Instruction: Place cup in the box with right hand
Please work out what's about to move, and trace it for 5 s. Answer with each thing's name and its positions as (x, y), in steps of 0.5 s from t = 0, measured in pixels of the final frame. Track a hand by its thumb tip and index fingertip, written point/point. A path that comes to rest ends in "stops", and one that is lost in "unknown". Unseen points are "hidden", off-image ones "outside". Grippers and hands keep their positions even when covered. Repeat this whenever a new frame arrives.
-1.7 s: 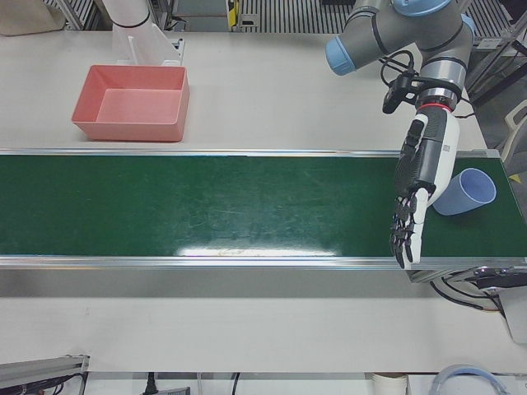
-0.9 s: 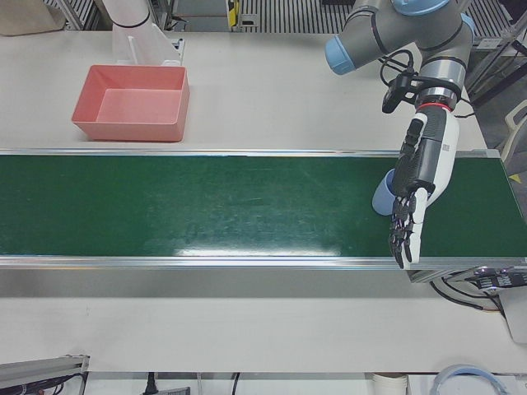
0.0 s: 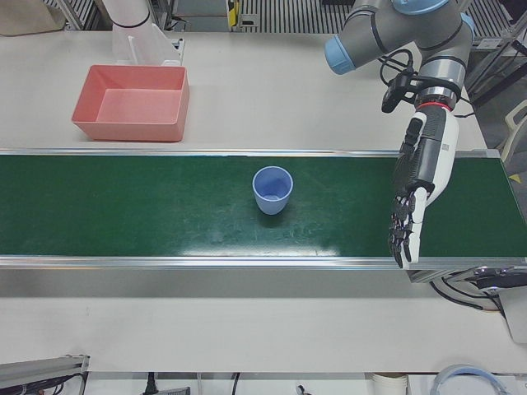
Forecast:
blue plastic cup: (273, 190) (221, 190) (170, 190) (119, 189) (56, 189) hidden hidden hidden hidden hidden hidden

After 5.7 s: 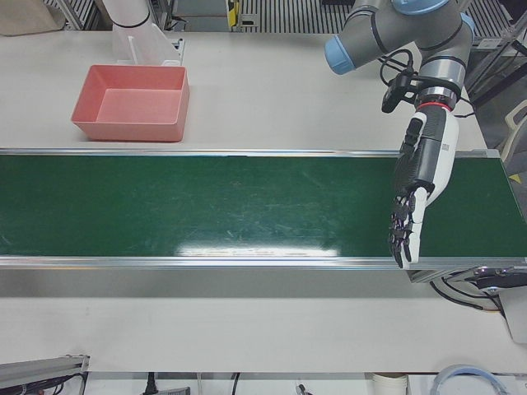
blue plastic cup: hidden hidden (40, 24) (55, 28) (72, 34) (82, 56) (92, 78) (101, 99) stops
left robot hand: outside outside (15, 14)/(69, 29) (33, 8)/(81, 31) (51, 2)/(92, 33) outside outside outside outside outside outside

